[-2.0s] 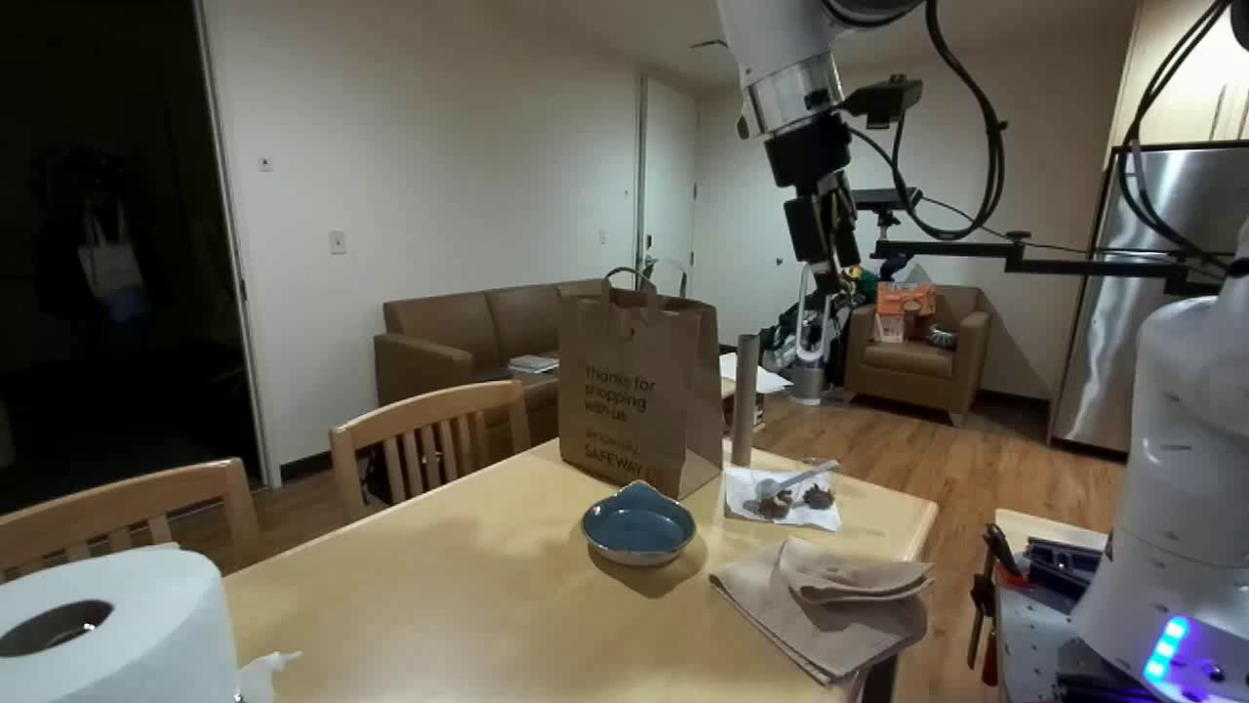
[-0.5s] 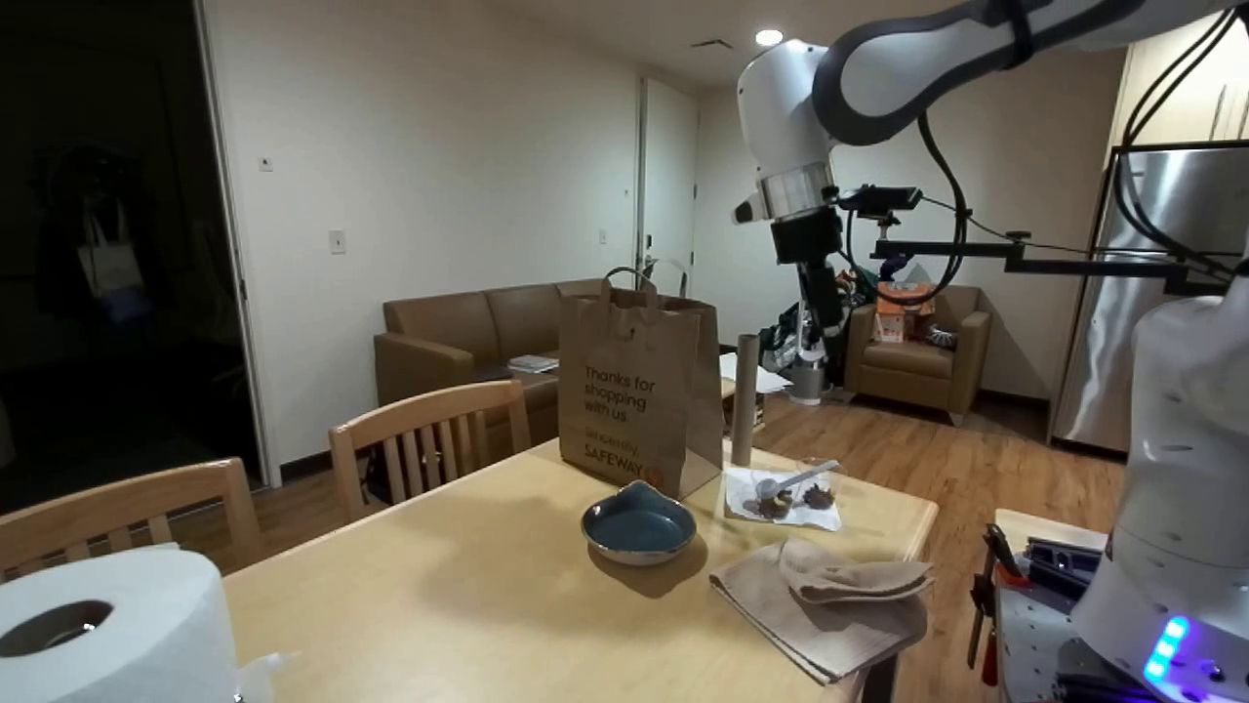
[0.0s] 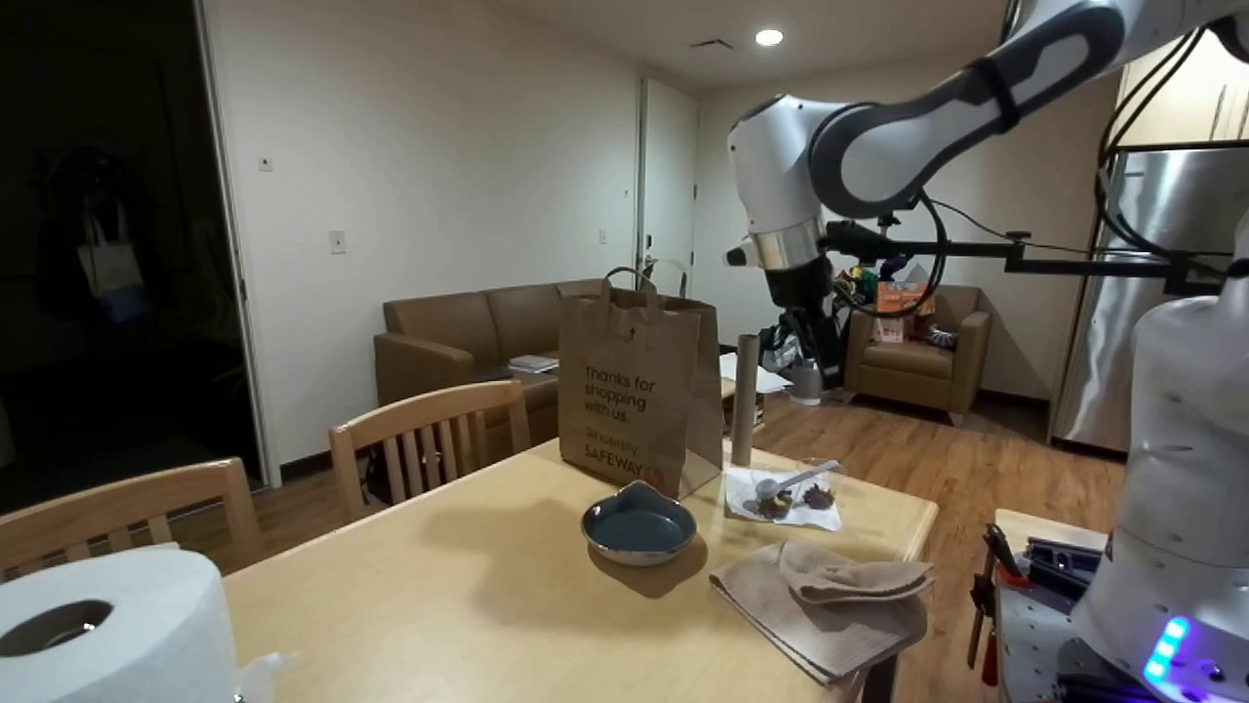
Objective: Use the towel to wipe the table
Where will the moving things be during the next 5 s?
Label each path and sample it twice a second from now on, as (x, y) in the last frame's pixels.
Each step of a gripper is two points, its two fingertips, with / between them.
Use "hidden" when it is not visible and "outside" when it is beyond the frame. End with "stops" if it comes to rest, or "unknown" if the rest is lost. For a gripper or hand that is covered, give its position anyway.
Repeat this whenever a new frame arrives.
beige towel: (824, 603) (824, 603) (824, 603) (824, 603) (824, 603) (824, 603) (824, 603) (824, 606) (823, 613) (814, 627) (792, 642)
gripper: (812, 358)/(831, 386) (809, 389)/(835, 419) (761, 437)/(794, 468) (756, 451)/(791, 482) (765, 519)/(810, 543) (775, 541)/(823, 566) (768, 535)/(819, 562) (756, 529)/(808, 555) (762, 587)/(808, 610) (769, 612)/(788, 622) (746, 596)/(747, 597)

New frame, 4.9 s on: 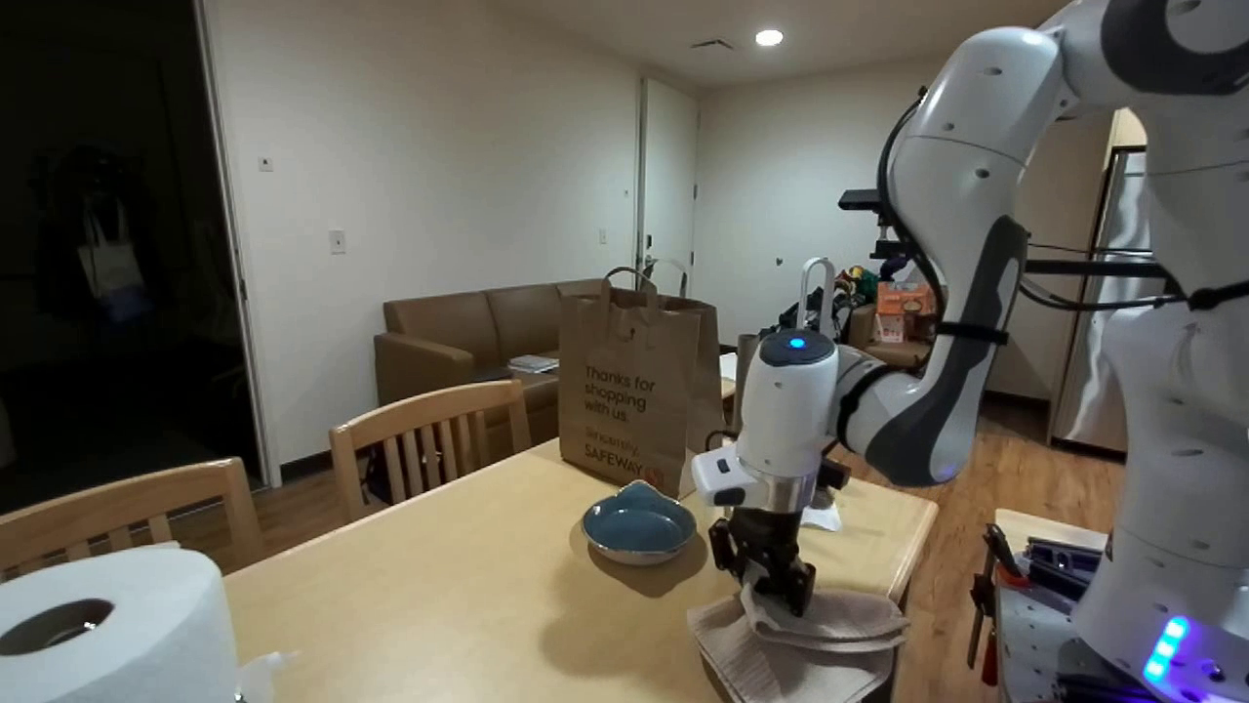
beige towel: (796, 642) (766, 640) (736, 650) (732, 642) (760, 621) (802, 608) (839, 598) (831, 625) (798, 652) (797, 667) (812, 646)
gripper: (749, 601)/(750, 601) (726, 584)/(729, 586) (669, 622)/(671, 623) (671, 623)/(673, 624) (726, 584)/(728, 586) (792, 567)/(794, 568) (809, 564)/(811, 565) (784, 592)/(785, 593) (740, 629)/(742, 631) (741, 639)/(743, 641) (769, 602)/(771, 603)

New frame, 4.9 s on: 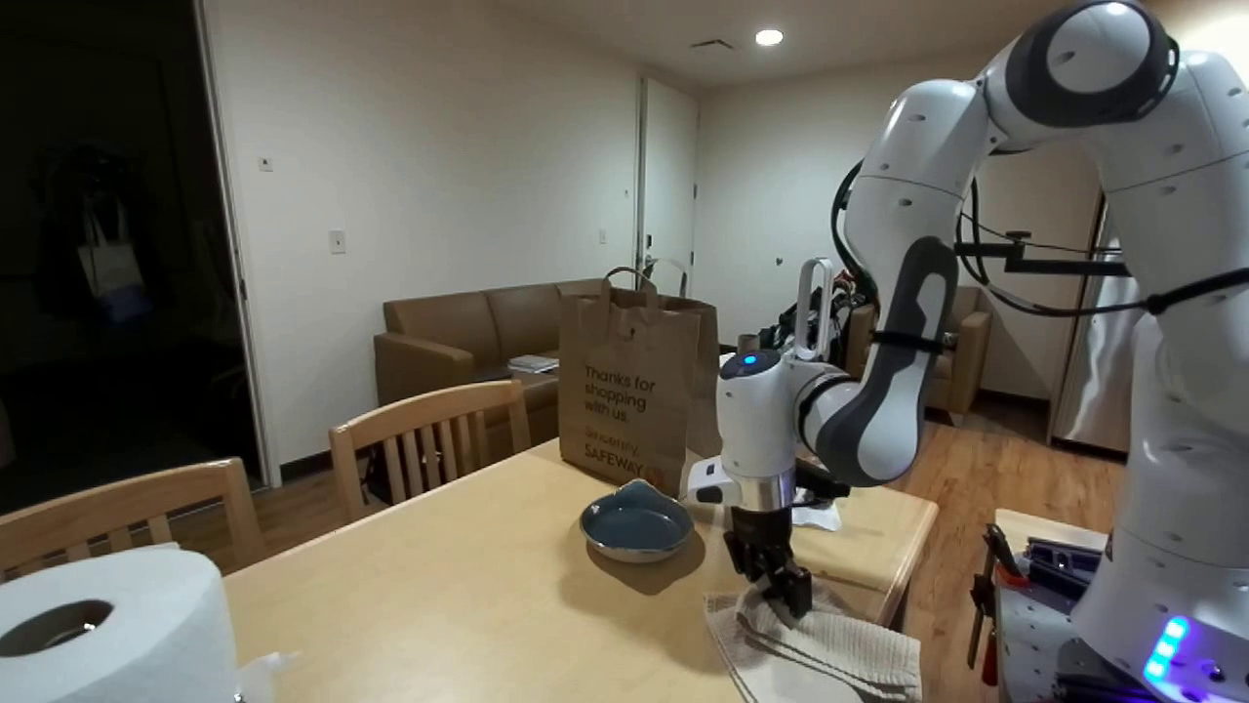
beige towel: (810, 650) (825, 617) (833, 576) (834, 580) (807, 601) (792, 608) (783, 610) (773, 611) (795, 601) (808, 609) (812, 613)
gripper: (766, 606)/(768, 607) (788, 571)/(789, 572) (813, 521)/(815, 522) (801, 532)/(802, 534) (761, 576)/(762, 577) (715, 601)/(717, 603) (695, 640)/(697, 642) (724, 586)/(726, 588) (752, 569)/(753, 570) (756, 563)/(772, 578) (737, 471)/(770, 504)

